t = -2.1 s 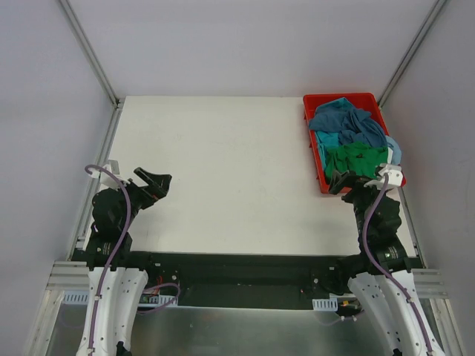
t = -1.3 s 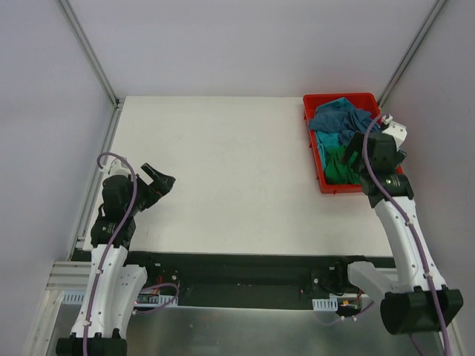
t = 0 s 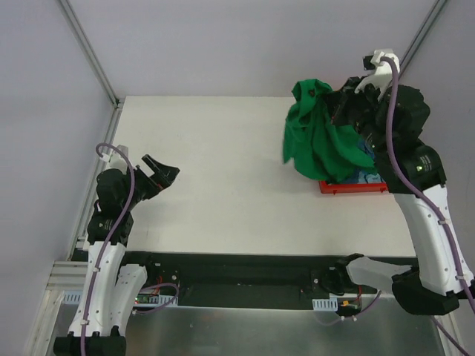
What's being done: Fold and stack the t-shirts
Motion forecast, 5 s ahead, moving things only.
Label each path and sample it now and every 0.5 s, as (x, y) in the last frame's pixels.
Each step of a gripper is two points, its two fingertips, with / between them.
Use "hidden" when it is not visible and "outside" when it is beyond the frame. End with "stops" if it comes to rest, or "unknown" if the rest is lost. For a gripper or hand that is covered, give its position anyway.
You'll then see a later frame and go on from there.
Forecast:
green t-shirt: (323, 137) (272, 150) (232, 176) (242, 185) stops
robot's left gripper: (159, 179)/(177, 167) (147, 170)/(166, 157) (142, 177)/(161, 161) (154, 187)/(172, 169) (163, 176)/(174, 166) (170, 167)/(174, 163) (172, 165)/(173, 165) (161, 155)/(162, 154) (144, 153)/(145, 152) (160, 189)/(166, 184) (171, 206)/(178, 200)
robot's right gripper: (326, 94)/(326, 94) (242, 66)/(242, 66) (280, 155)/(280, 155) (269, 160)/(291, 152) (223, 174)/(238, 163) (227, 175)/(238, 166) (234, 165)/(234, 164) (259, 145)/(259, 145) (291, 160)/(291, 160) (282, 193)/(283, 193) (280, 201)/(293, 197)

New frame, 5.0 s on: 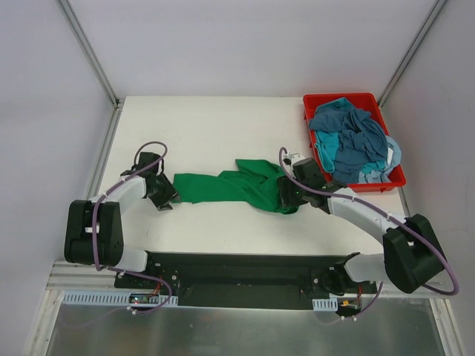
robot's left gripper: (171, 206)/(178, 201) (170, 203)/(178, 197) (175, 193)/(176, 193) (181, 181)/(181, 181) (214, 177)/(215, 177) (209, 181)/(218, 179) (208, 173)/(216, 172) (208, 179)/(211, 179) (198, 174)/(198, 174) (171, 179)/(171, 179) (170, 182)/(171, 182)
robot's right gripper: (280, 201)/(294, 197) (290, 202)/(311, 197) (295, 206)/(316, 202) (295, 209)/(317, 205) (295, 210)/(316, 208) (295, 210)/(316, 207) (294, 209)/(315, 207) (294, 209)/(316, 207) (296, 215)/(317, 214) (299, 230)/(317, 233) (293, 228)/(307, 229)

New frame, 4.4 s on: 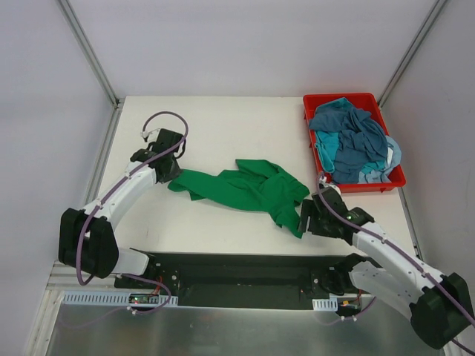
green t-shirt: (250, 191) (249, 191) (248, 191) (246, 183) (242, 159) (245, 161) (243, 188) (228, 204) (228, 202) (227, 203) (225, 208)
robot's left gripper: (171, 176)/(171, 175) (170, 182)/(171, 181) (170, 182)/(171, 182) (167, 169)/(168, 169) (136, 115)/(137, 115) (76, 95)/(77, 95) (121, 79)/(122, 78) (164, 135)/(164, 135) (165, 135)/(165, 135) (154, 141)/(154, 141) (147, 153)/(148, 153)
robot's right gripper: (299, 227)/(319, 231) (294, 229)/(309, 230) (294, 224)/(299, 225) (303, 197)/(303, 197) (347, 134)/(347, 134) (441, 105)/(441, 105) (365, 79)/(365, 79) (285, 134)/(285, 134) (279, 133)/(279, 133) (286, 153)/(286, 153) (290, 168)/(290, 168)

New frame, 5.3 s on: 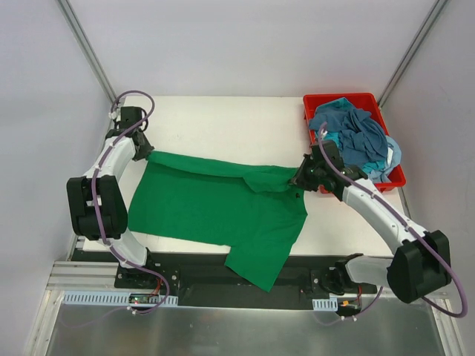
green t-shirt: (225, 209) (224, 211) (224, 210) (225, 210) (225, 200) (226, 186) stops
robot's left gripper: (143, 155)/(144, 155) (143, 166)/(147, 164) (137, 171)/(159, 159) (159, 169)/(178, 157) (149, 171)/(168, 157) (147, 157)/(166, 143) (120, 189)/(138, 169) (130, 221)/(139, 204) (133, 219)/(138, 210) (137, 211)/(137, 211) (138, 207)/(139, 207)
robot's right gripper: (290, 183)/(290, 183) (294, 209)/(294, 209) (282, 204)/(304, 211) (266, 180)/(288, 185) (269, 164)/(289, 170) (267, 142)/(286, 146) (270, 159)/(292, 157) (277, 187)/(299, 185) (278, 189)/(300, 187) (262, 226)/(280, 213) (264, 247)/(276, 237)

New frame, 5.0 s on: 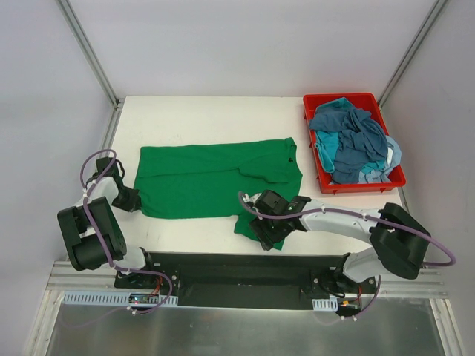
green t-shirt: (226, 184) (225, 183) (223, 180) (220, 173) (220, 167) (219, 166) (219, 166) (219, 166) (218, 167) (218, 167) (223, 170)
robot's left gripper: (138, 207)/(139, 206) (138, 207)/(139, 206) (138, 202)/(138, 201) (137, 185)/(137, 184) (138, 177)/(138, 176) (126, 176)/(137, 154) (145, 163)/(161, 144) (149, 173)/(167, 156) (144, 185)/(163, 169) (152, 158)/(169, 142) (183, 210)/(204, 195)
robot's right gripper: (264, 247)/(276, 237) (271, 239)/(275, 237) (274, 222)/(274, 222) (273, 174)/(273, 174) (272, 157)/(272, 157) (267, 140)/(270, 139) (255, 155)/(276, 153) (233, 158)/(252, 159) (234, 146)/(253, 146) (249, 172)/(270, 174) (246, 128)/(263, 133)

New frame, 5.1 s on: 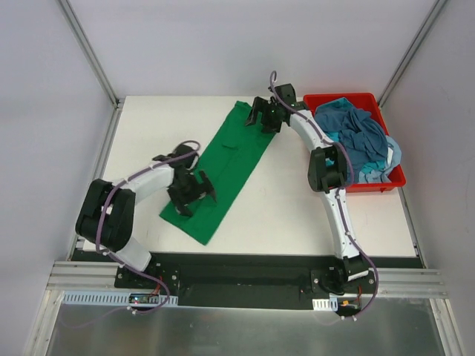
green t-shirt: (223, 171) (226, 172) (226, 172) (226, 172) (226, 170) (228, 169) (230, 168) (232, 165) stops
robot's left gripper: (192, 214)/(214, 200) (188, 197)/(212, 185) (166, 227)/(183, 215) (171, 226)/(181, 219) (174, 223)/(176, 222) (172, 220)/(173, 220) (178, 196)/(178, 196) (196, 162)/(197, 161) (205, 153)/(206, 152) (207, 156)/(209, 155) (188, 158)/(210, 148)
robot's right gripper: (245, 126)/(262, 131) (247, 126)/(266, 123) (213, 244)/(224, 221) (209, 247)/(217, 231) (212, 236)/(215, 231) (211, 245)/(211, 245) (217, 219)/(217, 219) (239, 184)/(239, 184) (246, 172)/(246, 172) (247, 172)/(248, 171) (244, 172)/(263, 163)

